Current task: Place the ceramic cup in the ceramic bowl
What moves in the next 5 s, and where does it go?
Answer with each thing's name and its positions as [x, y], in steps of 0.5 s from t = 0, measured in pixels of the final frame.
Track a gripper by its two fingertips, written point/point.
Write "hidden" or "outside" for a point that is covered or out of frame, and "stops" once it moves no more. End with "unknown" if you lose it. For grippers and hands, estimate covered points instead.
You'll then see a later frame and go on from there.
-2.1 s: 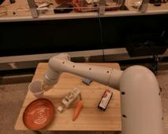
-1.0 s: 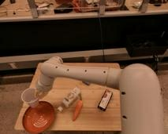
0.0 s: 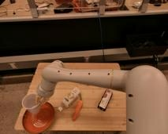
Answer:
translucent white cup: [31, 104] [30, 105] [30, 106] [30, 106] [30, 106] [29, 107] [30, 108] [30, 107] stops
robot's right gripper: [40, 105]/[38, 105] [41, 107]/[36, 106] [40, 108]/[34, 107] [39, 108]/[36, 107] stops

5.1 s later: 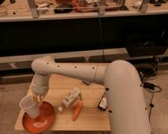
robot's right gripper: [37, 106]/[36, 106] [37, 106]/[35, 106] [36, 106]/[35, 106] [36, 106]/[35, 105] [36, 105]/[34, 105] [35, 105]/[34, 105] [36, 105]/[33, 105] [37, 105]/[32, 104] stops

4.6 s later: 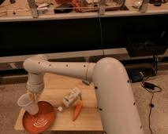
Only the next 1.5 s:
translucent white cup: [28, 104] [28, 104] [32, 106] [36, 109]

